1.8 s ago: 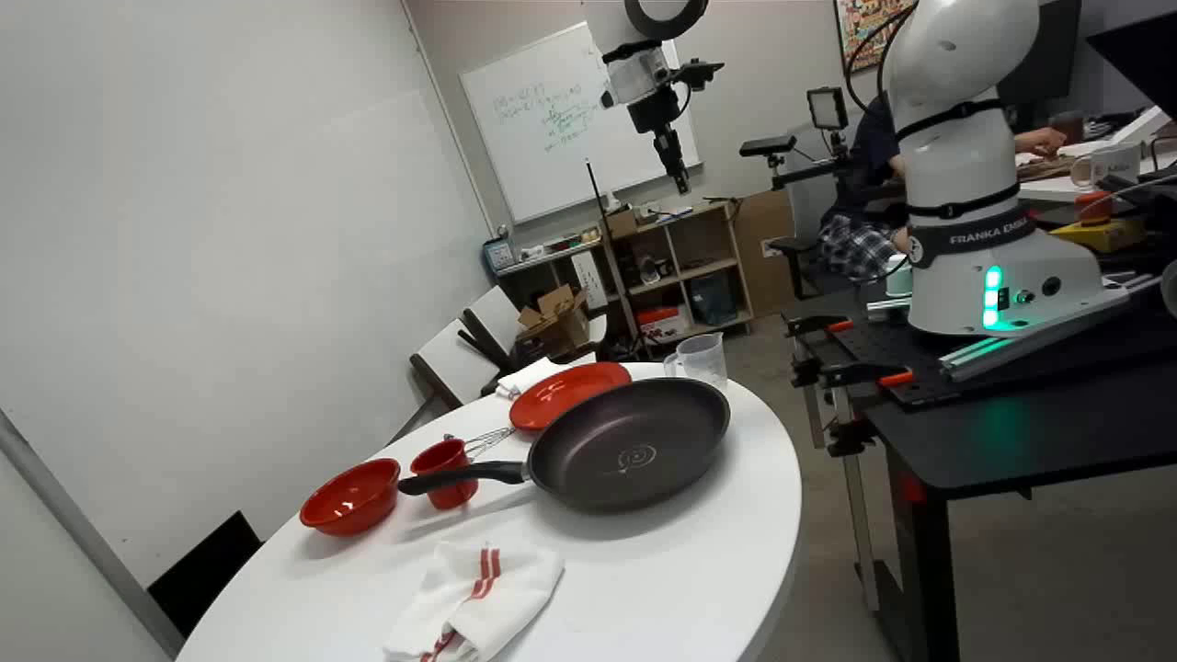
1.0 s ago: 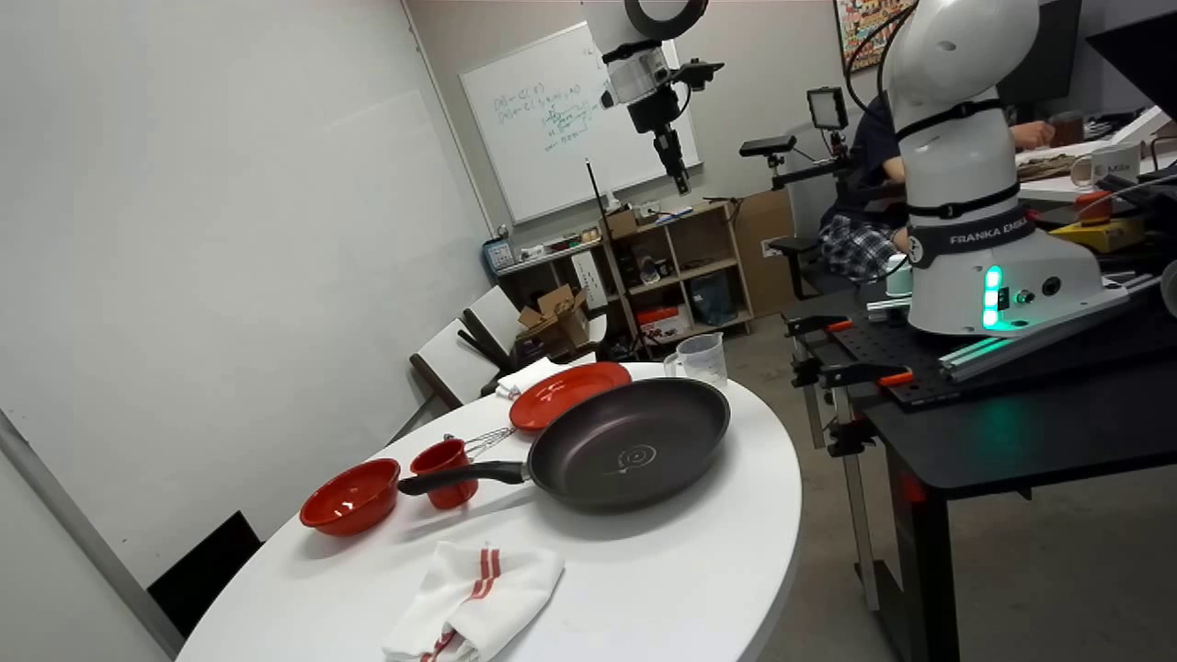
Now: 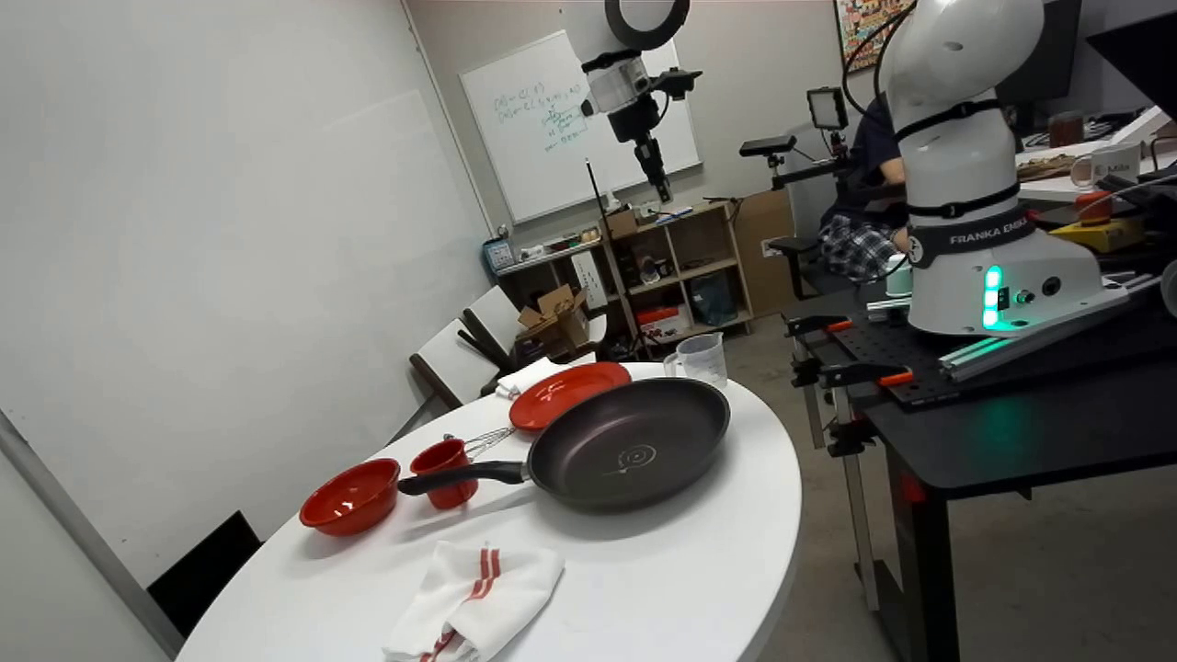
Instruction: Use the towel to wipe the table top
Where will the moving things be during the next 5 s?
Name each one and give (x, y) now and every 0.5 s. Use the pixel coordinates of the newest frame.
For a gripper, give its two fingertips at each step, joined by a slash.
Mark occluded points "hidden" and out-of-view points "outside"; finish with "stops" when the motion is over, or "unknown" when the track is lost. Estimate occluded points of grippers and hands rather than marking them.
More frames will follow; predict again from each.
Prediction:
gripper: (662, 189)/(666, 204) (593, 234)/(601, 250) (542, 275)/(552, 294) (515, 305)/(531, 326) (508, 332)/(524, 356) (509, 376)/(508, 408) (493, 401)/(481, 437) (486, 415)/(473, 452) (487, 403)/(480, 433) stops

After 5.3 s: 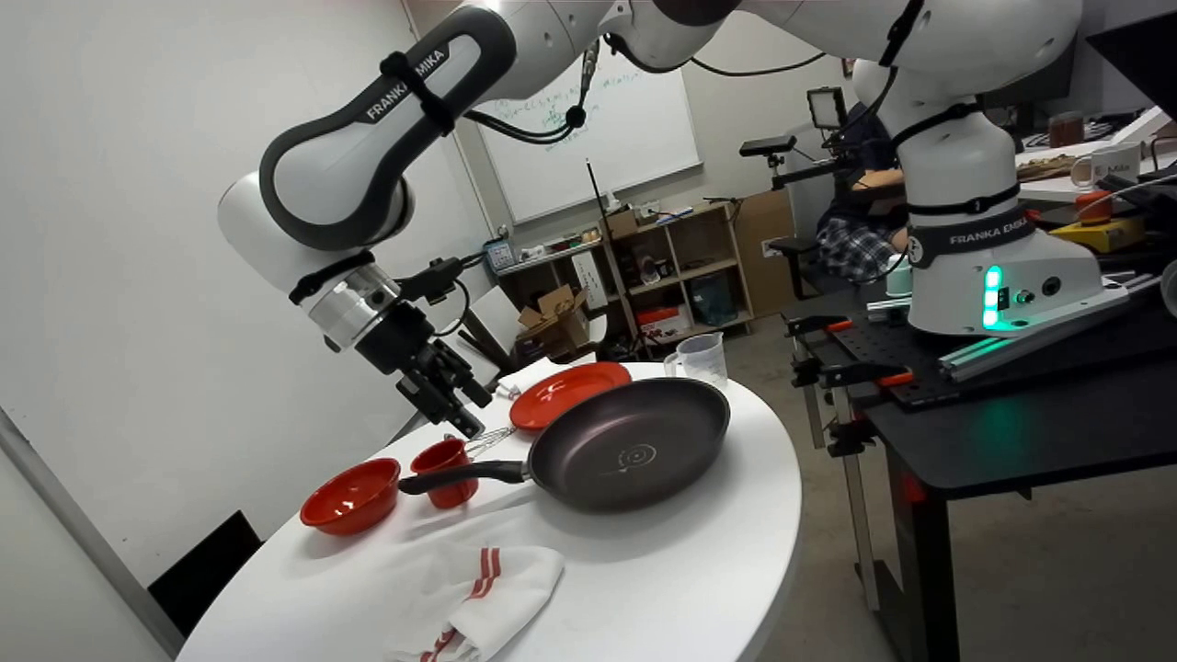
white towel with red stripes: (474, 603) (474, 603) (474, 603) (474, 603) (474, 603) (474, 603) (474, 603) (471, 605) (468, 607) (406, 608) (375, 609)
gripper: (488, 404)/(481, 435) (484, 439)/(474, 474) (469, 476)/(449, 515) (474, 511)/(451, 557) (480, 524)/(457, 572) (490, 532)/(467, 582) (496, 540)/(477, 586) (493, 560)/(486, 577) (481, 567)/(480, 572) (409, 571)/(406, 575) (364, 558)/(361, 562)

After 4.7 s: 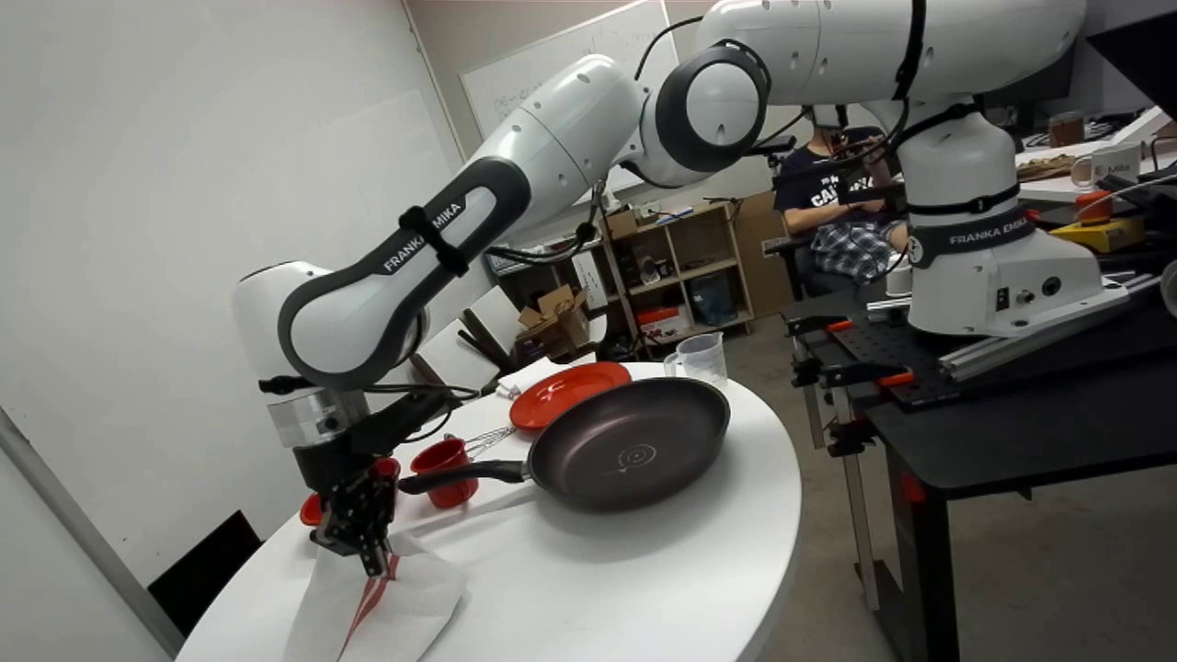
white towel with red stripes: (373, 609) (376, 609) (379, 610) (382, 615) (388, 627) (393, 639) (390, 651) (393, 639) (392, 620) (416, 626) (443, 634)
gripper: (385, 568)/(382, 572) (356, 551)/(352, 555) (378, 567)/(376, 571) (402, 580)/(400, 585) (419, 589)/(417, 593) (406, 630)/(404, 635) (391, 660)/outside (398, 632)/(397, 637) (414, 584)/(412, 589) (434, 598)/(432, 603) (454, 618)/(452, 624)

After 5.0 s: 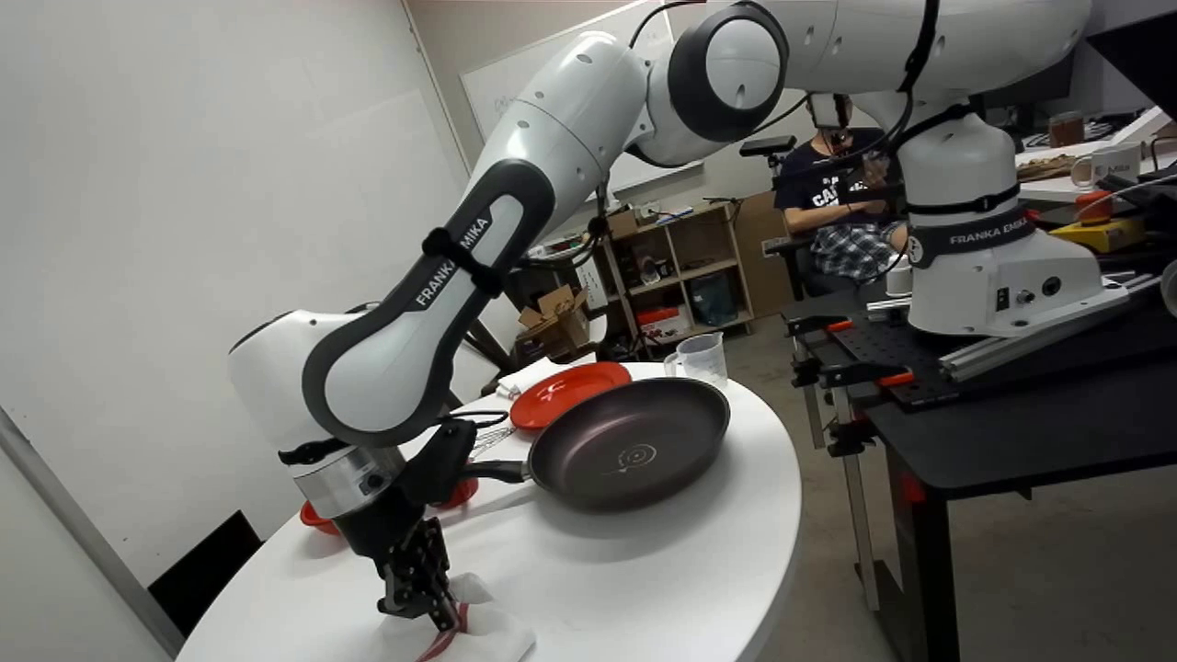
white towel with red stripes: (443, 634) (450, 637) (457, 640) (451, 636) (447, 622) (481, 636) (513, 638) (534, 629) (540, 611) (535, 603) (511, 615)
gripper: (454, 618)/(452, 624) (465, 656)/outside (473, 659)/outside (453, 617)/(453, 622) (456, 593)/(456, 598) (483, 622)/(482, 627) (506, 633)/(505, 638) (524, 613)/(526, 616) (520, 591)/(523, 592) (506, 576)/(511, 576) (506, 603)/(510, 604)

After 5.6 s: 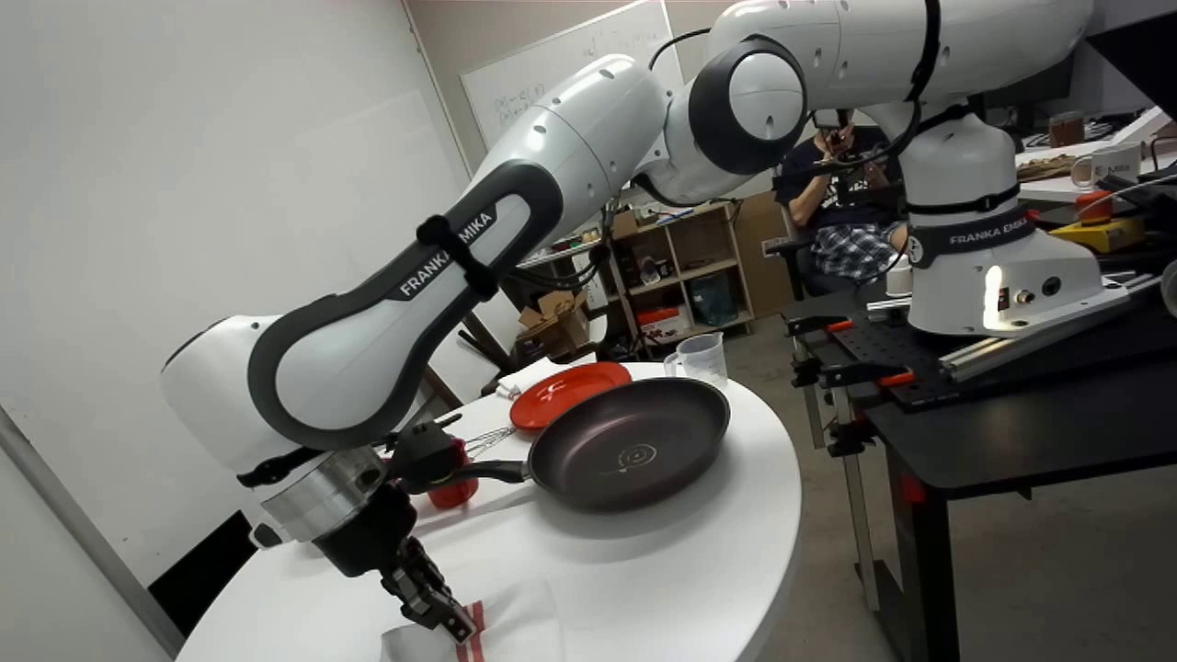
white towel with red stripes: (476, 636) (425, 633) (393, 620) (393, 621) (423, 634) (449, 635) (448, 632) (452, 632) stops
gripper: (468, 627)/(470, 631) (426, 623)/(426, 628) (399, 582)/(398, 587) (414, 594)/(413, 599) (436, 619)/(434, 625) (462, 617)/(460, 623) (455, 611)/(453, 617) (471, 601)/(466, 620) (472, 571)/(454, 628) (459, 511)/(435, 571) (440, 430)/(410, 477)

